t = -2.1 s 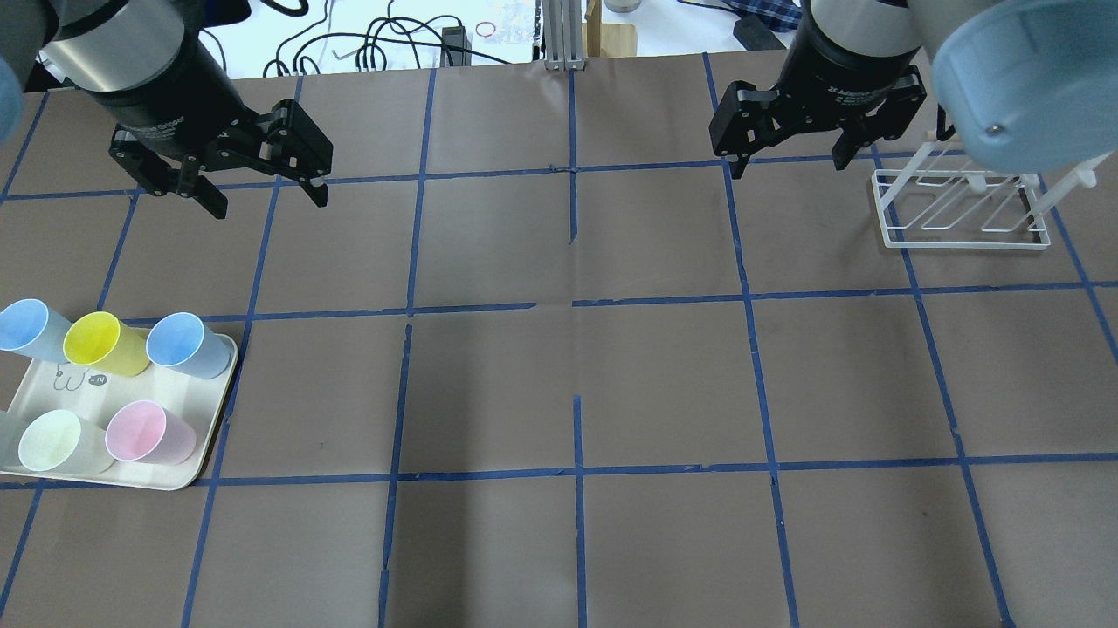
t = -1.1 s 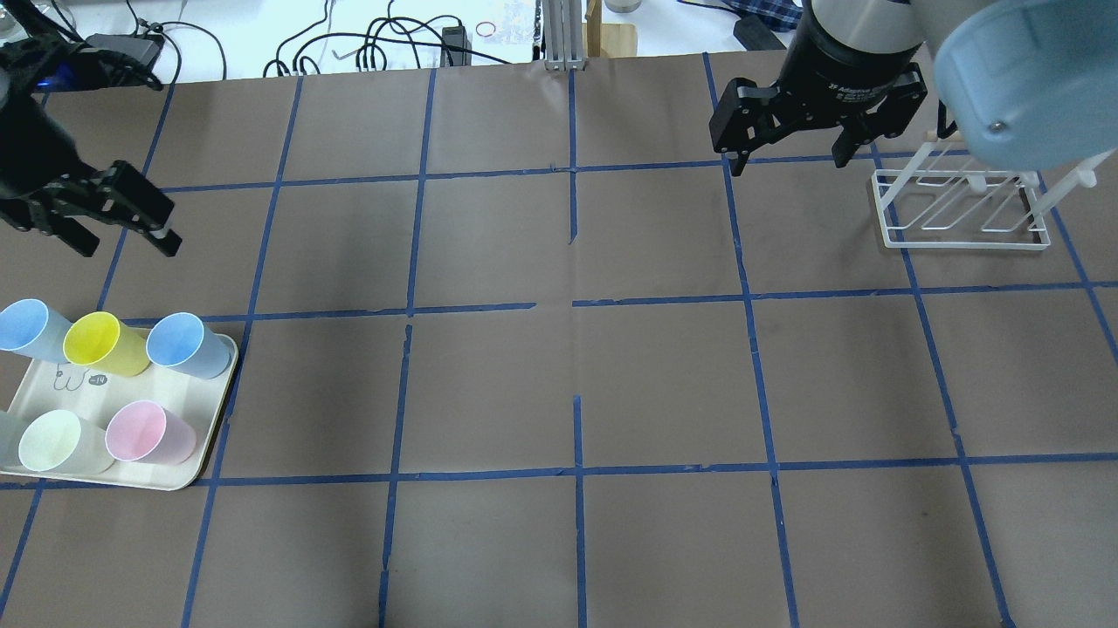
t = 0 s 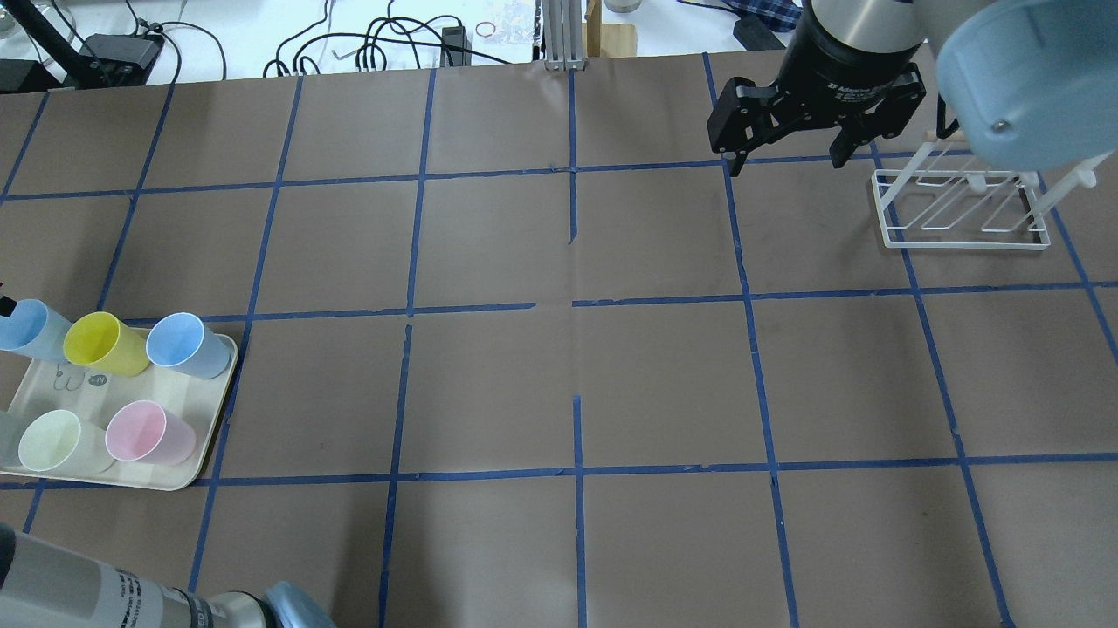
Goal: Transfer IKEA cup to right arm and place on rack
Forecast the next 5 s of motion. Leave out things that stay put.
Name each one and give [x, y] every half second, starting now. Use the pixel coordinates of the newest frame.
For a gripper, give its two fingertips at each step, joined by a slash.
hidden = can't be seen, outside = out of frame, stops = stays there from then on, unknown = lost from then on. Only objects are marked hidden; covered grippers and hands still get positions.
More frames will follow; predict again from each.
light blue cup: [33, 330] [33, 330] [33, 330] [33, 330] [33, 330] [32, 331] [29, 322] [25, 295] [20, 268] [178, 243] [353, 220]
robot's left gripper: outside/[2, 310] outside outside outside/[11, 327] outside/[8, 330] [0, 333]/[4, 333] outside outside outside [124, 241]/[125, 241] [343, 238]/[344, 238]
robot's right gripper: [731, 169]/[827, 163] [731, 170]/[827, 164] [732, 171]/[827, 165] [731, 171]/[827, 165] [731, 171]/[827, 165] [731, 171]/[827, 165] [731, 170]/[827, 164] [732, 167]/[827, 162] [753, 146]/[843, 154] [802, 120]/[876, 162] [814, 99]/[863, 178]

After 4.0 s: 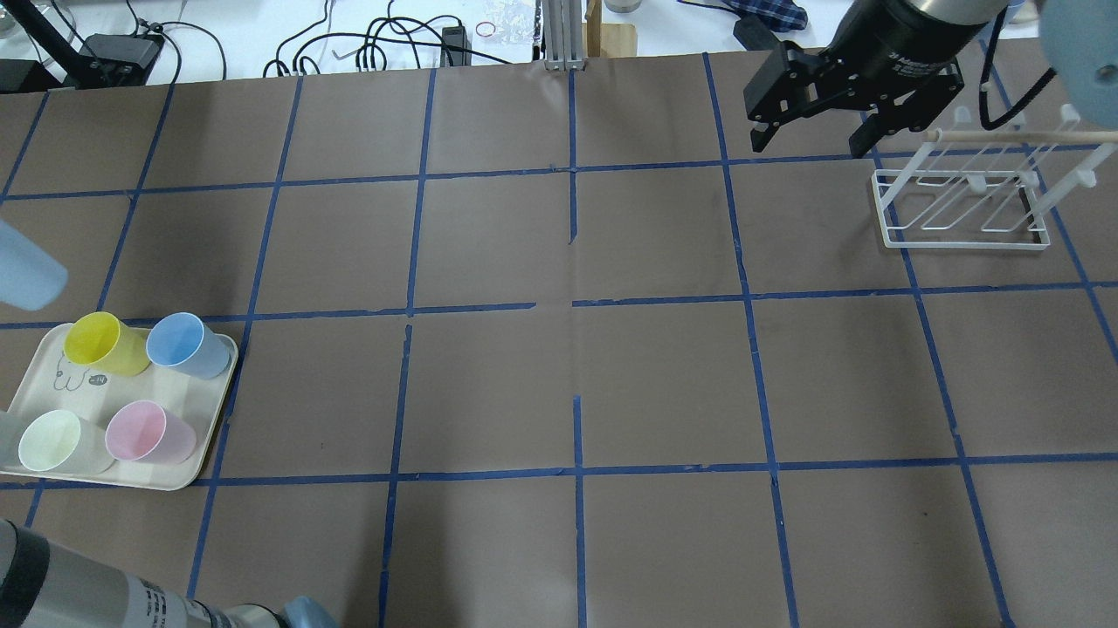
light blue cup: [19, 265] [194, 241] [369, 217] [543, 194] [614, 174] [670, 157] [674, 159] [681, 171] [684, 172] stops
robot's left gripper: outside [147, 241]/[147, 241] [360, 236]/[360, 235] [519, 216]/[519, 215] [618, 192]/[618, 191] [653, 186]/[653, 184] [656, 188]/[656, 187] [660, 196]/[660, 195] [661, 196]/[661, 195] [666, 200]/[666, 199] [669, 203]/[669, 202]
robot's right gripper: [757, 144]/[846, 153] [806, 118]/[878, 164] [814, 96]/[860, 178] [797, 88]/[826, 188] [785, 113]/[814, 227] [784, 106]/[812, 214] [776, 88]/[797, 193] [758, 96]/[782, 200] [717, 100]/[745, 205] [703, 108]/[734, 213] [697, 119]/[725, 212]

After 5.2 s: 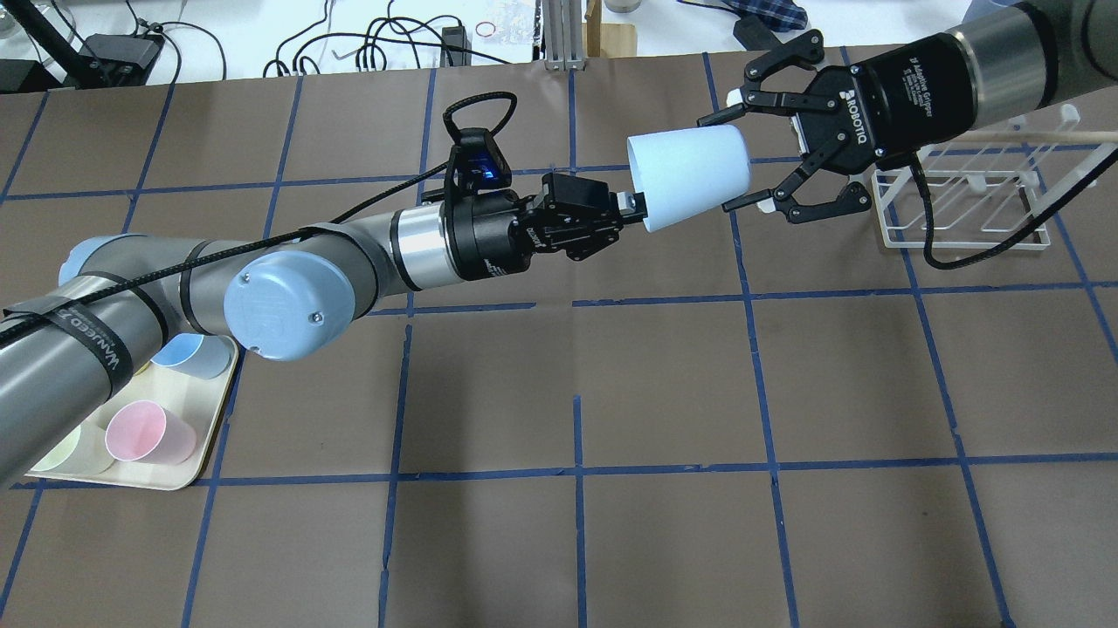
light blue cup: [688, 174] [691, 173] [730, 184] [773, 196] [861, 198] [954, 184] [1001, 173] [1002, 171] [1003, 168] [988, 172] [971, 188]
robot's left gripper: [669, 203]/[669, 202] [669, 214]/[667, 191] [620, 219]/[615, 161] [531, 256]/[547, 209] [417, 275]/[464, 258] [289, 230]/[361, 225] [254, 202]/[341, 193] stops
robot's right gripper: [695, 126]/[721, 208] [697, 131]/[719, 204] [719, 121]/[743, 193] [766, 152]/[800, 213] [847, 168]/[894, 205] [935, 158]/[993, 167] [984, 161]/[1044, 164] [984, 155]/[1042, 159] [972, 151]/[1028, 155] [956, 158]/[1009, 162] [940, 156]/[996, 161]

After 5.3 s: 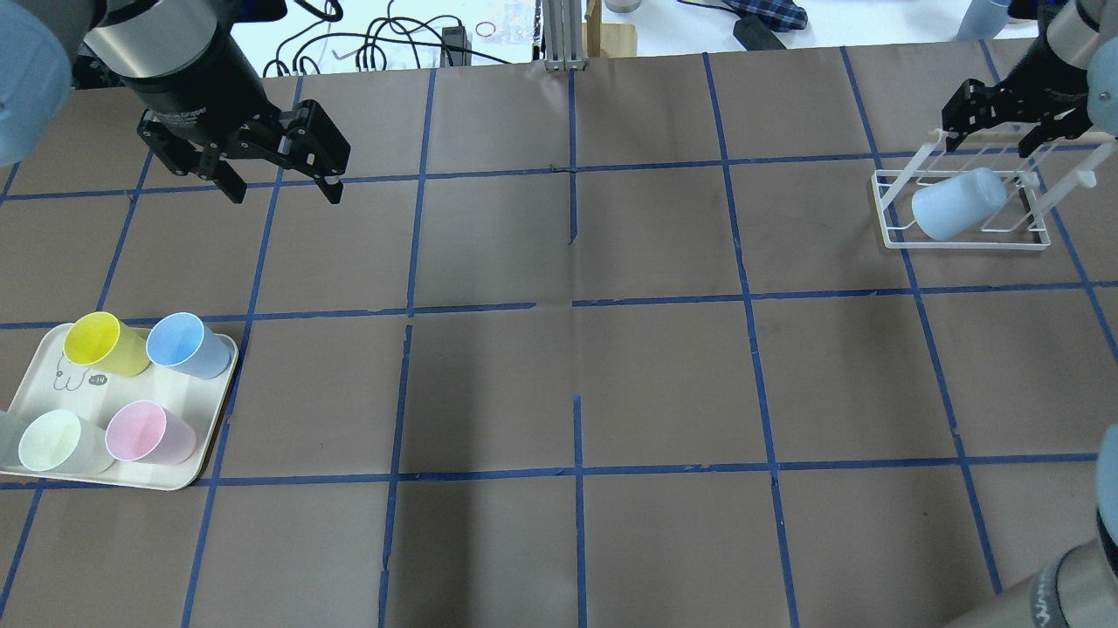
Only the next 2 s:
robot's right gripper: [933, 143]/[1006, 150] [906, 126]/[987, 128] [797, 150]/[884, 140] [764, 190]/[856, 177] [759, 196]/[851, 183]

